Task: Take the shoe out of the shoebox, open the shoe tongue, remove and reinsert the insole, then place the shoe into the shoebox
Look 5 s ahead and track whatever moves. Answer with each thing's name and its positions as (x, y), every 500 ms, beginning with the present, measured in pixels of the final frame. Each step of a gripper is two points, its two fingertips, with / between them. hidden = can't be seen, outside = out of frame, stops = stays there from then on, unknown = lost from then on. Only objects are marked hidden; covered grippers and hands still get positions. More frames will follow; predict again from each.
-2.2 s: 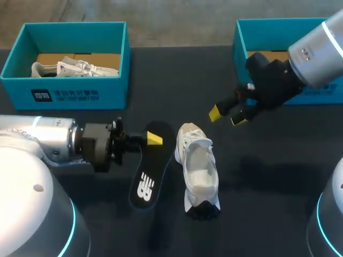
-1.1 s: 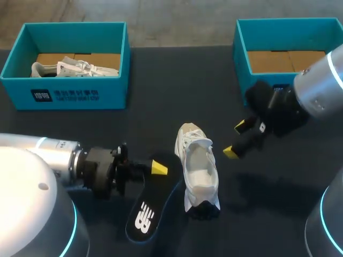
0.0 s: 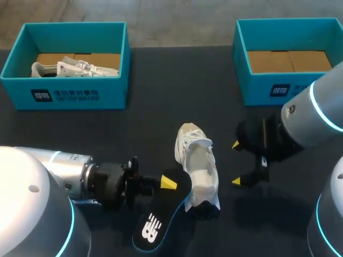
black insole with white logo: (163, 209) (168, 207) (170, 202) (170, 196) (177, 192) (183, 190) (187, 191) (190, 185) (190, 179) (190, 177) (193, 176)
robot's left gripper: (176, 188)/(176, 190) (183, 188)/(183, 190) (185, 183)/(185, 185) (186, 183)/(186, 186) (194, 180)/(194, 182) (198, 181)/(198, 183) (203, 182)/(203, 184) (206, 179)/(206, 181) (204, 175)/(205, 177) (198, 175)/(198, 177) (202, 176)/(202, 178)
robot's right gripper: (236, 182)/(236, 152) (234, 193)/(235, 164) (229, 198)/(231, 171) (229, 198)/(230, 171) (228, 198)/(230, 171) (231, 198)/(231, 171) (235, 198)/(234, 171) (237, 196)/(236, 169) stops

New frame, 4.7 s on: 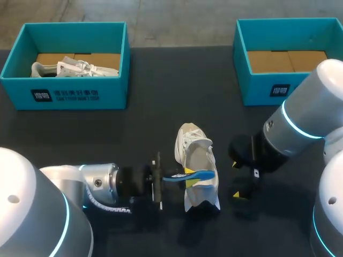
black insole with white logo: (190, 176) (194, 176) (196, 174) (197, 174) (198, 174) (199, 174) (200, 176) (200, 179) stops
robot's left gripper: (200, 176)/(200, 178) (203, 176)/(203, 178) (202, 174)/(202, 176) (205, 173)/(205, 175) (203, 173)/(204, 175) (203, 170)/(203, 172) (205, 171)/(206, 173) (203, 169)/(204, 173) (203, 167)/(204, 177) (202, 169)/(203, 178) (203, 171)/(204, 180)

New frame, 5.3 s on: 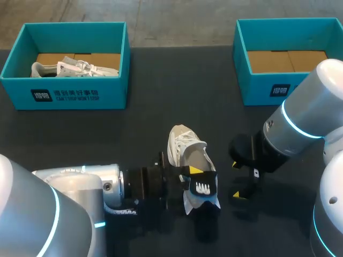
black insole with white logo: (202, 181) (200, 177) (198, 173) (197, 171) (197, 172) (198, 175) (199, 176) (199, 171) (200, 169) stops

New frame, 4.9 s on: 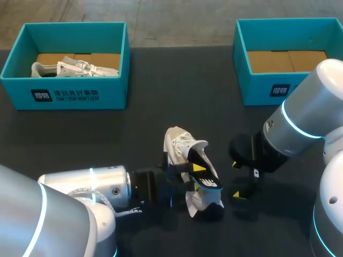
black insole with white logo: (202, 168) (199, 168) (198, 166) (200, 166) (198, 167) (197, 165) stops
robot's left gripper: (205, 170)/(205, 180) (207, 176)/(207, 181) (204, 177)/(204, 178) (205, 174)/(205, 176) (207, 170)/(208, 180) (206, 177)/(206, 178) (203, 174)/(203, 175) (206, 170)/(206, 180) (202, 177)/(202, 179) (203, 176)/(204, 177) (203, 169)/(203, 184)

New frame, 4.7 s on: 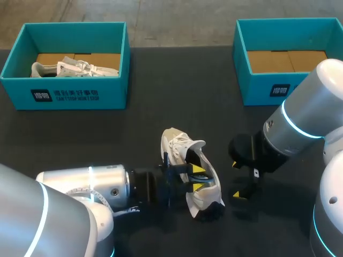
robot's left gripper: (204, 172)/(204, 180) (202, 176)/(202, 182) (204, 176)/(204, 178) (203, 167)/(202, 187) (194, 163)/(191, 186) (185, 169)/(183, 171) (183, 172)/(182, 173) (183, 171)/(183, 172) (184, 174)/(184, 175) (193, 179)/(193, 179) (192, 182)/(192, 182)
robot's right gripper: (237, 196)/(236, 169) (237, 196)/(236, 169) (237, 196)/(236, 169) (237, 196)/(236, 169) (237, 196)/(236, 169) (238, 193)/(237, 166) (261, 188)/(256, 161) (276, 182)/(269, 155) (278, 182)/(270, 155) (289, 180)/(282, 153) (299, 176)/(292, 150)

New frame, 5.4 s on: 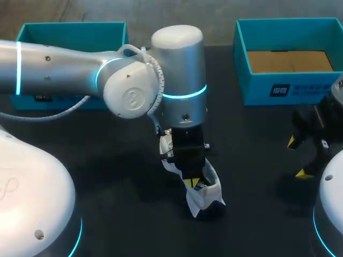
robot's left gripper: (192, 185)/(192, 185) (194, 186)/(194, 186) (195, 193)/(194, 193) (199, 195)/(199, 195) (203, 190)/(203, 190) (202, 191)/(202, 191) (203, 199)/(203, 200) (205, 199)/(205, 199) (196, 201)/(196, 201) (200, 200)/(200, 200) (200, 190)/(200, 191)

